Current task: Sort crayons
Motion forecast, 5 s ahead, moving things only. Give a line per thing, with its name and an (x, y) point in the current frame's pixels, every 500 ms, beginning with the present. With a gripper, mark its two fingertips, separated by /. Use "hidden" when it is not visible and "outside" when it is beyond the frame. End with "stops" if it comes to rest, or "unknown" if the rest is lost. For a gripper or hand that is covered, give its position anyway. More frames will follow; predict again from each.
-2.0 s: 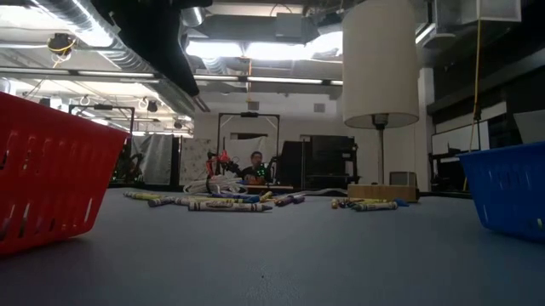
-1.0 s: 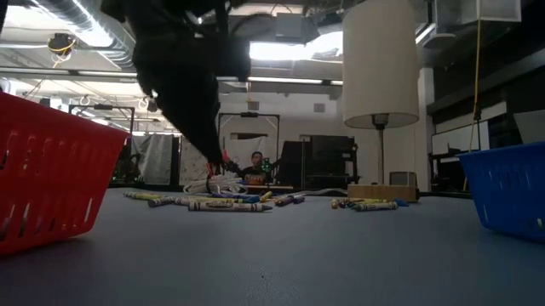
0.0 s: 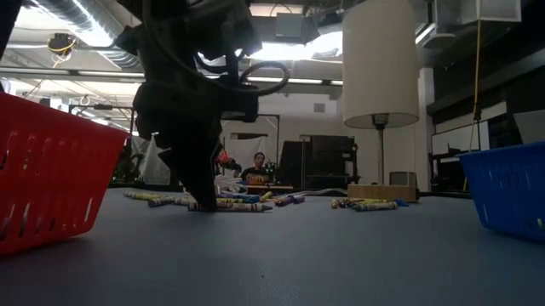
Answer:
gray-wrapped green crayon: (230, 207) (236, 206) (279, 180) (341, 120) (365, 83) (366, 75) (367, 70) (367, 69) (367, 69) (401, 71) (504, 75)
robot's left gripper: (210, 212)/(209, 213) (212, 212)/(212, 212) (259, 194)/(259, 194) (333, 126)/(334, 125) (354, 92)/(354, 92) (357, 85)/(357, 84) (360, 77)/(361, 76) (360, 76)/(361, 76) (361, 76)/(361, 76) (356, 84)/(361, 78) (347, 102)/(352, 97)
robot's right gripper: outside (509, 47)/(496, 56) (426, 43)/(416, 50) (390, 47)/(382, 53) (393, 50)/(383, 57) (393, 49)/(384, 57) (387, 40)/(378, 49) (385, 43)/(380, 48) (384, 44)/(382, 46) (391, 53)/(389, 54) (531, 30)/(526, 35)

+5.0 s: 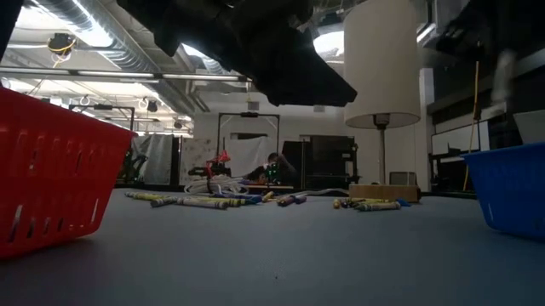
robot's left gripper: (347, 102)/(352, 97) (347, 102)/(352, 97) (348, 102)/(352, 97) (328, 120)/(331, 117) (315, 80)/(316, 74) (283, 78)/(283, 71) (266, 92)/(265, 85) (266, 92)/(265, 85) (266, 92)/(265, 85) (246, 112)/(244, 108) (193, 149)/(196, 145)
robot's right gripper: (515, 41)/(511, 45) outside outside outside (483, 87)/(471, 94) (415, 112)/(410, 115) (384, 150)/(377, 151) (400, 185)/(392, 185) (386, 209)/(378, 207) (385, 212)/(382, 210) (382, 206)/(380, 206)

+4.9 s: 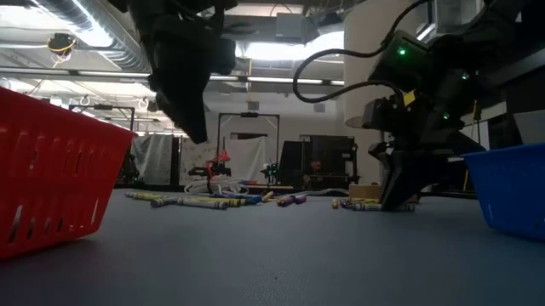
gray-wrapped green crayon: (381, 207) (375, 155) (416, 105) (484, 76) hidden hidden hidden hidden hidden hidden hidden
robot's left gripper: (198, 145)/(200, 141) (158, 180)/(164, 179) (165, 192)/(173, 191) (165, 193)/(173, 192) (165, 193)/(173, 192) (165, 193)/(173, 192) (165, 194)/(172, 192) (164, 194)/(172, 192) (160, 195)/(169, 193) stops
robot's right gripper: (384, 209)/(382, 208) (380, 165)/(379, 165) (403, 92)/(402, 93) outside outside outside outside outside outside outside outside

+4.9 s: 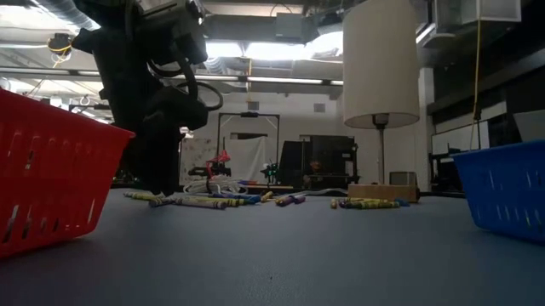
gray-wrapped dark crayon: (163, 201) (159, 201) (168, 190) (198, 162) (227, 134) (261, 82) (276, 51) (278, 40) (279, 39) (286, 42) (317, 65)
robot's left gripper: (158, 195)/(167, 194) (155, 207)/(164, 207) (156, 209)/(158, 209) (158, 197)/(159, 197) (219, 147)/(220, 146) (273, 74)/(274, 73) (284, 43)/(284, 41) (283, 41)/(283, 39) (282, 39)/(282, 37) (280, 38)/(281, 33) (271, 61)/(274, 39)
robot's right gripper: outside outside outside (481, 110)/(452, 108) (323, 64)/(315, 63) (299, 38)/(288, 32) (292, 36)/(283, 27) (292, 39)/(284, 30) (290, 36)/(287, 33) (290, 33)/(287, 29) (304, 51)/(299, 48)

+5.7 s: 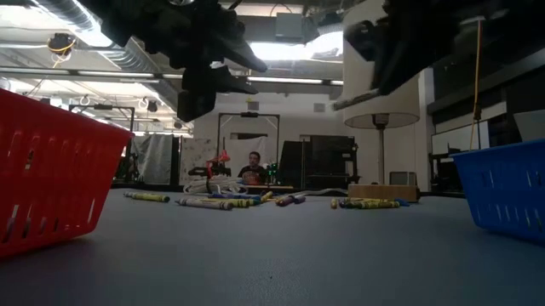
gray-wrapped dark crayon: (362, 97) (473, 55) hidden hidden hidden hidden hidden hidden hidden hidden hidden
robot's left gripper: (257, 92)/(262, 72) (256, 94)/(260, 74) (256, 93)/(259, 74) (256, 94)/(259, 74) (256, 94)/(259, 74) (252, 99)/(255, 80) (250, 102)/(251, 85) (252, 112)/(251, 103) (254, 151)/(254, 146) (242, 188)/(241, 187) (236, 208)/(235, 209)
robot's right gripper: (382, 88)/(376, 88) outside outside outside outside outside outside outside outside (403, 70)/(394, 72) (358, 71)/(353, 72)

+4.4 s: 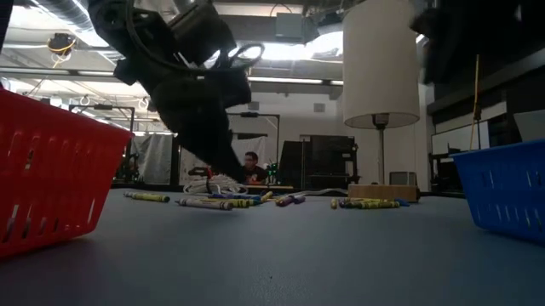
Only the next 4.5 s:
yellow-green crayon: (227, 203) (227, 203) (226, 203) (222, 202) (241, 183) (305, 95) (416, 24) (501, 30) hidden hidden
gray-wrapped blue-green crayon: (204, 204) (204, 204) (202, 204) (192, 205) (188, 206) stops
robot's left gripper: (243, 182)/(242, 181) (237, 204)/(237, 206) (233, 213)/(232, 214) (237, 211)/(237, 211) (262, 193)/(262, 193) (330, 77)/(331, 76) outside outside outside (519, 26)/(529, 8)
robot's right gripper: (434, 78)/(422, 80) (359, 67)/(354, 69) (370, 115)/(363, 113) (365, 154)/(359, 154) (348, 144)/(344, 145) (347, 145)/(344, 144) (345, 146)/(343, 142) (345, 146)/(343, 142) (346, 146)/(343, 142) (350, 150)/(350, 147)

